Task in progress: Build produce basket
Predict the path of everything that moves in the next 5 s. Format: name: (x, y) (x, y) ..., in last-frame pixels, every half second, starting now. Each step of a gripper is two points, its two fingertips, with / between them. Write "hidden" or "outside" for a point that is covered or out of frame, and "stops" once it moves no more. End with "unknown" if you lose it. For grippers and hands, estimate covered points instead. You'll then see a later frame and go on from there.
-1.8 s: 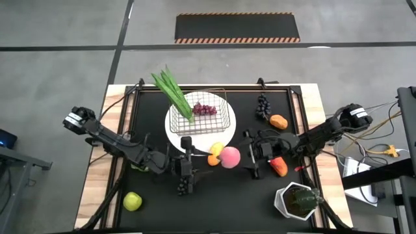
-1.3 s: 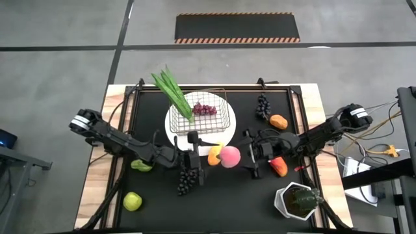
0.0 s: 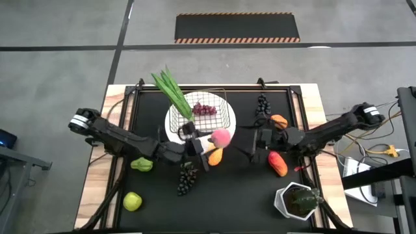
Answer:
pink peach: (220, 138) (213, 129) (206, 120) (201, 116) (200, 119) (200, 122) stops
left gripper: (214, 133)/(218, 147) (211, 124)/(211, 136) (207, 116)/(203, 125) (205, 112)/(198, 120) (205, 115)/(197, 123) (204, 118)/(197, 125) (206, 116)/(195, 126) (207, 116)/(194, 126) (206, 148)/(201, 171) (192, 166)/(182, 186) (170, 164)/(160, 184)
right gripper: (238, 127)/(233, 146) (242, 127)/(239, 146) (247, 128)/(245, 147) (250, 128)/(248, 147) stops

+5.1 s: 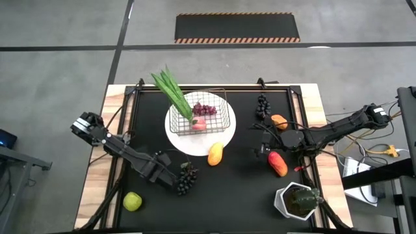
green chayote: hidden hidden hidden hidden (152, 162) (158, 158) (166, 153) (184, 149) (196, 150) (199, 149) (198, 147)
left gripper: (165, 163)/(155, 183) (149, 159)/(140, 178) (144, 158)/(138, 173) (146, 159)/(141, 170) (153, 156)/(150, 168) (160, 152)/(160, 163) (166, 147)/(170, 158) (181, 144)/(186, 156) (191, 144)/(197, 157) (194, 143)/(199, 157) (194, 142)/(201, 156)
right gripper: (250, 128)/(248, 147) (250, 128)/(248, 147) (248, 130)/(247, 149) (233, 142)/(236, 161) (204, 155)/(212, 173) (201, 157)/(210, 174) (206, 155)/(214, 172) (212, 154)/(216, 163) (207, 146)/(211, 161) (202, 142)/(206, 158) (200, 141)/(204, 155)

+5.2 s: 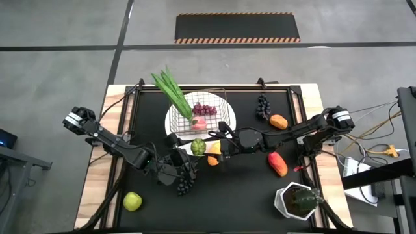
green chayote: (198, 147) (203, 129) (207, 118) (210, 115) (210, 118) stops
left gripper: (194, 141)/(202, 156) (187, 133)/(196, 149) (181, 130)/(191, 145) (178, 129)/(188, 143) (178, 129)/(188, 143) (182, 132)/(189, 148) (197, 145)/(198, 163) (208, 151)/(211, 168) (214, 150)/(220, 164) (213, 150)/(221, 160) (212, 149)/(218, 161)
right gripper: (200, 141)/(203, 154) (206, 124)/(205, 136) (211, 113)/(208, 124) (214, 109)/(210, 119) (218, 108)/(212, 120) (225, 111)/(222, 126) (229, 121)/(231, 140) (230, 127)/(233, 146) (231, 128)/(233, 147) stops

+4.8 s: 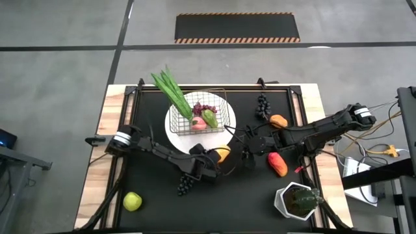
yellow mango: (220, 155) (215, 152) (206, 149) (201, 146) (200, 145) (199, 143) (208, 122) (214, 108) (214, 105) (215, 106) (218, 113)
left gripper: (214, 150)/(221, 161) (208, 147)/(213, 160) (200, 144)/(202, 157) (196, 141)/(196, 154) (196, 140)/(196, 153) (194, 135)/(197, 152) (187, 128)/(193, 147) (185, 124)/(192, 144) stops
right gripper: (231, 128)/(233, 147) (238, 133)/(239, 149) (234, 133)/(238, 152) (218, 134)/(222, 155) (205, 136)/(206, 154) (202, 136)/(201, 149) (211, 115)/(207, 127) (215, 102)/(208, 112) (215, 97)/(208, 107) (217, 96)/(209, 103) (220, 96)/(211, 100)

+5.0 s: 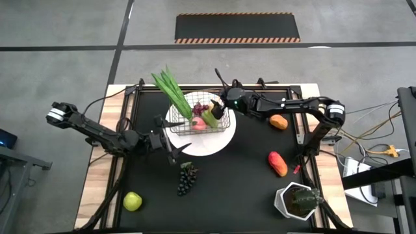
green apple: (133, 201) (133, 201) (133, 201) hidden hidden hidden hidden (176, 165) (190, 159) (204, 154) (213, 151)
left gripper: (185, 123)/(192, 143) (189, 136)/(191, 148) (182, 168)/(176, 184) (158, 187)/(147, 203) (140, 196)/(128, 209) (139, 196)/(127, 207) (145, 190)/(138, 200) (170, 160)/(180, 172) (185, 153)/(192, 167) (199, 146)/(205, 163) (208, 142)/(212, 160)
right gripper: (220, 96)/(211, 100) (223, 100)/(217, 113) (225, 104)/(219, 118) (224, 105)/(218, 120) (222, 106)/(217, 120) (222, 106)/(217, 120) (222, 109)/(218, 123) (218, 119)/(218, 135) (215, 127)/(219, 144) (213, 135)/(220, 152) (211, 140)/(220, 157)

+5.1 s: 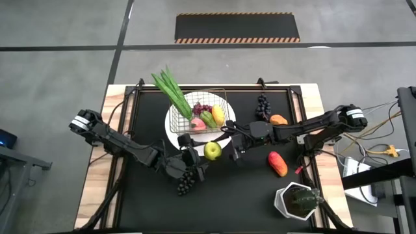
green apple: (213, 151) (213, 150) (213, 145) (216, 138) (213, 122) (197, 117) (185, 115) (184, 122) stops
left gripper: (208, 142)/(212, 160) (208, 141)/(214, 159) (208, 140)/(216, 158) (199, 135)/(202, 157) (186, 131)/(193, 152) (182, 128)/(189, 149) (179, 125)/(185, 147) stops
right gripper: (211, 140)/(220, 157) (211, 140)/(218, 156) (212, 136)/(219, 151) (216, 129)/(221, 145) (215, 114)/(211, 128) (199, 111)/(195, 123) (187, 108)/(181, 119) (188, 110)/(181, 119) (214, 108)/(208, 117) (242, 104)/(235, 113) (244, 104)/(237, 112)

